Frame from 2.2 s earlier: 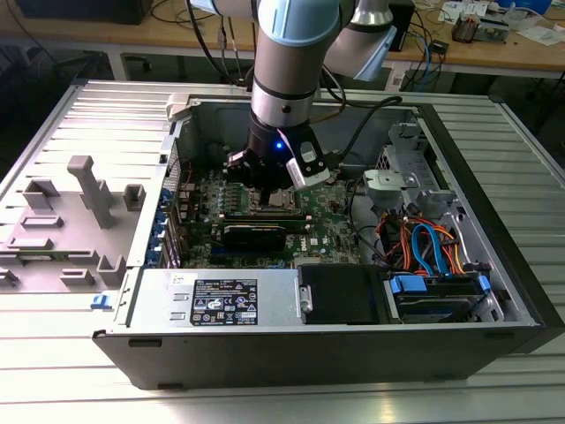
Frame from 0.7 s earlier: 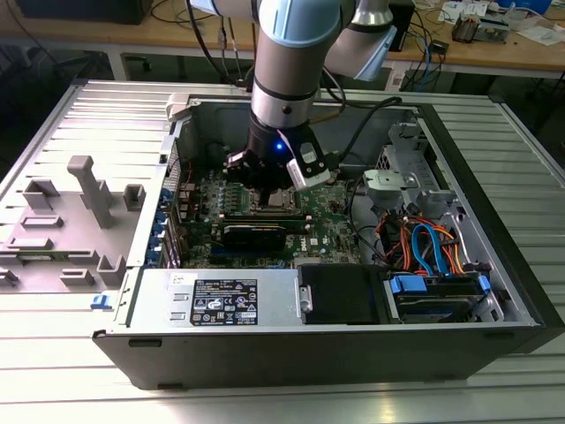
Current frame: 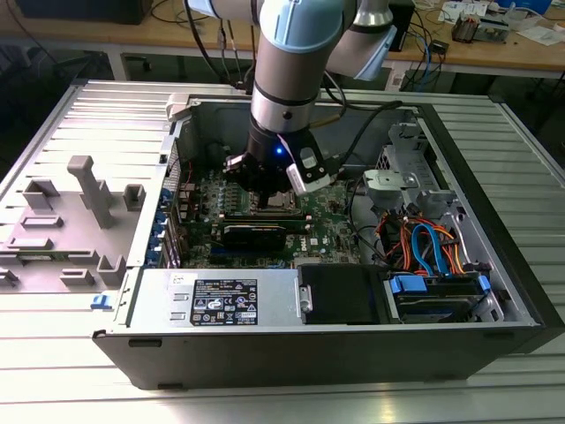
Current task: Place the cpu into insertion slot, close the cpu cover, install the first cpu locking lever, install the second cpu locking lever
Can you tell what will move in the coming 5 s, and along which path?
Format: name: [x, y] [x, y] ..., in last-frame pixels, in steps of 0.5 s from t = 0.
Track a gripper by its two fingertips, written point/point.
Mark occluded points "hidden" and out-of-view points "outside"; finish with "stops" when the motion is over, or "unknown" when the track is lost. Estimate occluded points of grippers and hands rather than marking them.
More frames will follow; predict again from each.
gripper: [263, 204]/[263, 204] [262, 204]/[262, 204] [260, 205]/[260, 205] [260, 204]/[260, 204] [260, 204]/[260, 204] [260, 206]/[260, 206] [259, 206]/[259, 206] [256, 207]/[256, 207] stops

